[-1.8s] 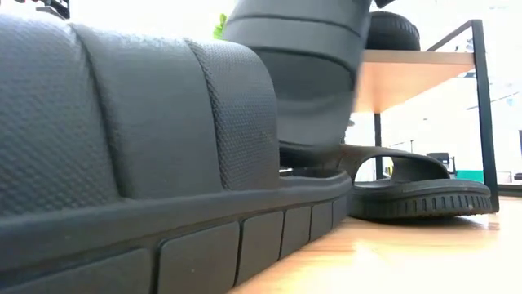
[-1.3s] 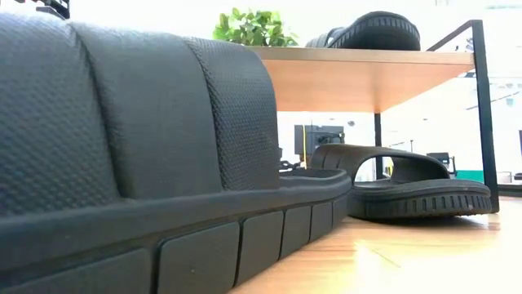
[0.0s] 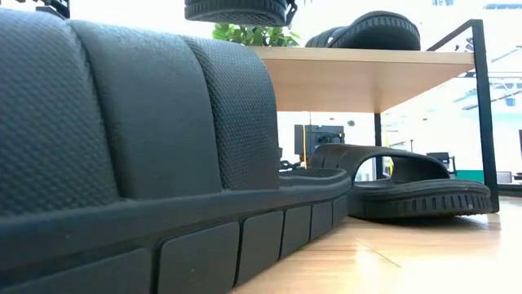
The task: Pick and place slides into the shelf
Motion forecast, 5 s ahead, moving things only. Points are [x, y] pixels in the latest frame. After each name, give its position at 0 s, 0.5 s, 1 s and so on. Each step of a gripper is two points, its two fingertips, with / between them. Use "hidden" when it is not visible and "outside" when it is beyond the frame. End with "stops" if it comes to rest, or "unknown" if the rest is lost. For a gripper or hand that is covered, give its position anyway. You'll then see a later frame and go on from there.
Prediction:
black slide sandal: [237, 3] [235, 20] [229, 25] [224, 22] stops
right gripper: [276, 2]/[289, 11] [270, 18]/[286, 30] [264, 27]/[283, 39] [259, 28]/[285, 39] [271, 20]/[295, 39] [296, 15]/[324, 27] [322, 19]/[348, 25] [343, 23]/[367, 26] [347, 23]/[373, 25] [352, 23]/[379, 23] [354, 23]/[382, 23]

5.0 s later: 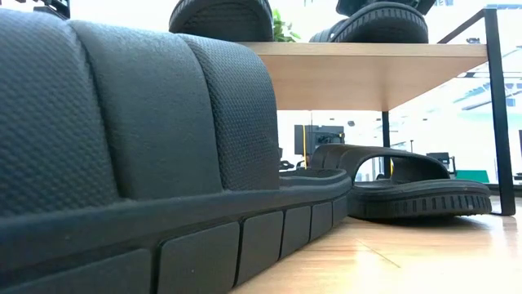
black slide sandal: [372, 25] [372, 25] [370, 27] [370, 27] [370, 27] [370, 27] [370, 26] [351, 25] [347, 18] stops
right gripper: [354, 23]/[382, 23] [352, 23]/[380, 23] [338, 23]/[371, 23] [345, 23]/[373, 23] [352, 23]/[375, 23] [354, 23]/[374, 23] [352, 23]/[367, 23] [340, 18]/[355, 19] [348, 16]/[363, 18] [350, 18]/[368, 19] [349, 17]/[374, 18]

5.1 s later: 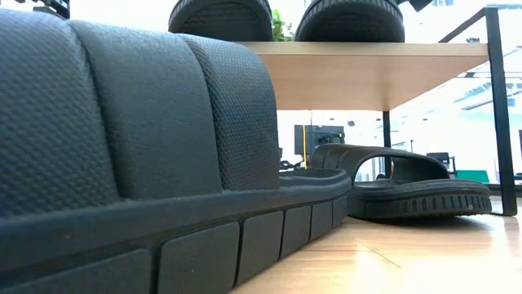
right gripper: [349, 16]/[375, 18] [359, 11]/[387, 13] [385, 16]/[405, 26] [412, 22]/[422, 41] [423, 15]/[426, 41] [432, 10]/[429, 41] [432, 10]/[431, 41] [432, 11]/[433, 41] [431, 16]/[439, 42] [431, 12]/[432, 42] [431, 12]/[432, 42]

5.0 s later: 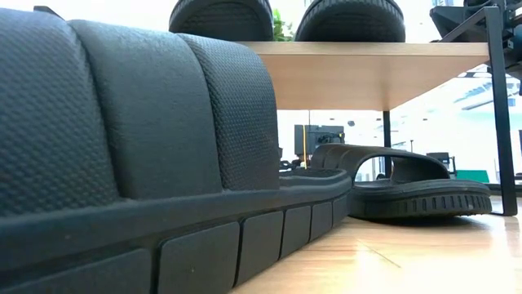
black slide sandal: [147, 159] [147, 159] [147, 159] [147, 159] [147, 159] [151, 162] [160, 168] [168, 173] [159, 131] [155, 101] [173, 118]
black slide sandal: [388, 184] [388, 184] [388, 184] [388, 184] [388, 184] [390, 184] [394, 184] [400, 185] stops
left gripper: outside outside outside outside outside outside [69, 123]/[77, 65] [126, 114]/[143, 67] [151, 62]/[163, 32] [175, 27]/[183, 11] [193, 57]/[200, 43]
right gripper: [431, 12]/[432, 42] [424, 19]/[435, 42] stops

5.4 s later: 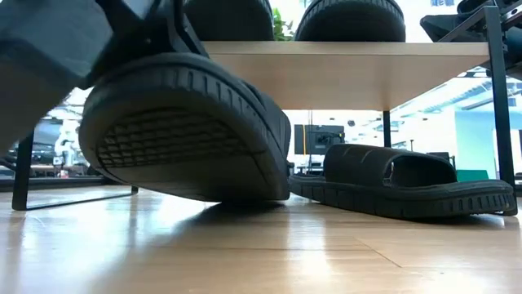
black slide sandal: [188, 131] [208, 142] [209, 162] [202, 178] [201, 179] [201, 179] [201, 179] [201, 179] [203, 179] [211, 179] [218, 178]
left gripper: [208, 82]/[214, 69] [227, 102]/[233, 91] [230, 130]/[235, 117] [230, 149]/[234, 120] [235, 132]/[242, 92] outside outside outside [88, 129]/[104, 120] [128, 164]/[145, 155] [168, 199]/[185, 191]
right gripper: [421, 20]/[436, 42] [421, 20]/[436, 42] [421, 20]/[436, 42] [421, 20]/[436, 42] [421, 20]/[436, 42] [423, 17]/[434, 42] [429, 5]/[427, 41] stops

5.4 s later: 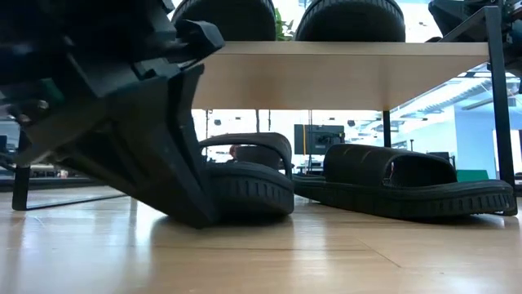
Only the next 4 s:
right gripper: [429, 5]/[427, 41] [429, 5]/[425, 40] [429, 5]/[424, 40] [434, 4]/[423, 40] [440, 3]/[423, 39] [406, 5]/[412, 37] outside outside outside

